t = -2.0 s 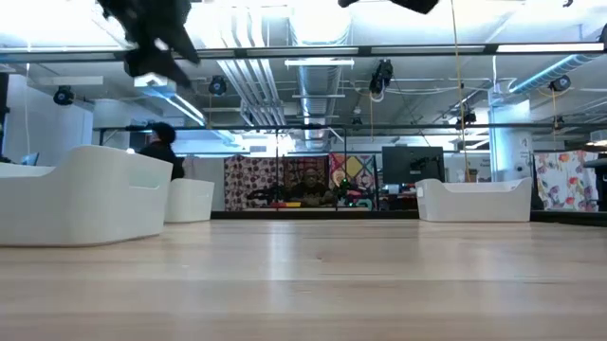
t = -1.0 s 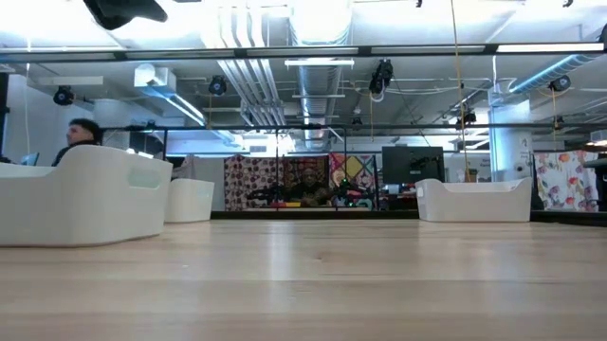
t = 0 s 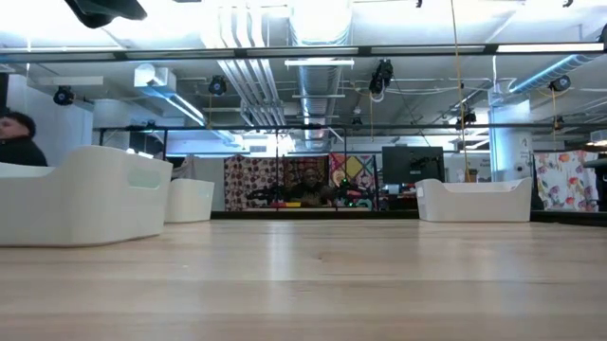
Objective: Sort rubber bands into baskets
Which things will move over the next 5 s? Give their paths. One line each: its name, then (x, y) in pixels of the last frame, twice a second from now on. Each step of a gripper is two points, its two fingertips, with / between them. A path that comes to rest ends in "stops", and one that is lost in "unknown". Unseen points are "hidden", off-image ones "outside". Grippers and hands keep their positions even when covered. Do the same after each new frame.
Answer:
thin dark rubber band: hidden hidden hidden (274, 189) (280, 180) (292, 212) (303, 218) (316, 224) (317, 226) (312, 225) (296, 214)
robot's left gripper: (143, 16)/outside (136, 19)/outside (122, 31)/(103, 5) (125, 80)/(119, 62) (193, 109)/(203, 94) (231, 167)/(236, 159) (272, 186)/(274, 179) (299, 209)/(300, 206) (312, 227)/(315, 225) (298, 238)/(298, 238) (291, 230)/(291, 230)
robot's right gripper: outside outside (540, 131)/(540, 131) (265, 138)/(265, 138) (264, 123)/(264, 123) (291, 179)/(291, 179) (307, 202)/(307, 202) (328, 227)/(328, 227) (327, 228)/(327, 228) (320, 223)/(321, 223) (322, 196)/(324, 201)

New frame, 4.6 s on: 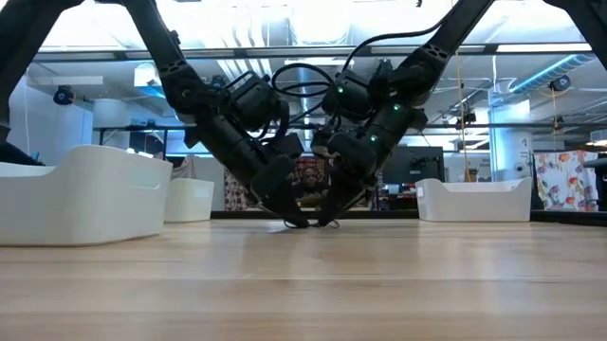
thin dark rubber band: (311, 224) (292, 212) (273, 199) (226, 175) (185, 159) hidden hidden hidden hidden hidden hidden
robot's left gripper: (297, 239)/(297, 239) (287, 225)/(287, 225) (270, 184)/(270, 184) (216, 144)/(216, 144) (173, 113)/(173, 113) (152, 163)/(153, 163) (183, 153)/(191, 147) (203, 92)/(202, 72) (185, 57)/(177, 36) (145, 62)/(143, 52) (137, 63)/(137, 52)
robot's right gripper: (321, 222)/(321, 222) (322, 186)/(324, 192) (320, 176)/(323, 181) (316, 173)/(320, 178) (315, 172)/(320, 178) (310, 157)/(315, 166) (310, 76)/(313, 91) outside outside (380, 10)/(371, 24) outside/(407, 7)

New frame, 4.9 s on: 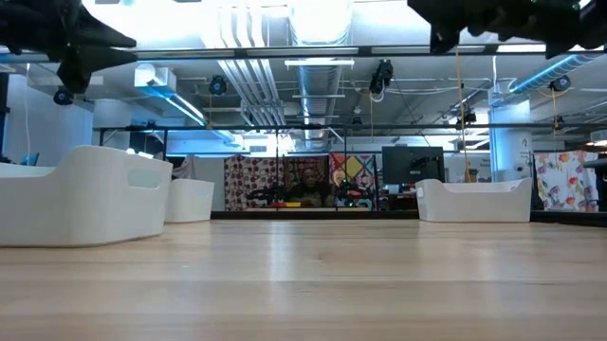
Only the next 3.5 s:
robot's left gripper: (138, 58)/(137, 47) (136, 64)/(132, 54) (155, 81)/(148, 71) (134, 70)/(119, 60) stops
robot's right gripper: outside (429, 39)/(419, 49) (450, 59)/(439, 70) (466, 35)/(452, 50) (474, 74)/(463, 84) (475, 146)/(468, 152) (482, 135)/(473, 142) (483, 109)/(473, 117)

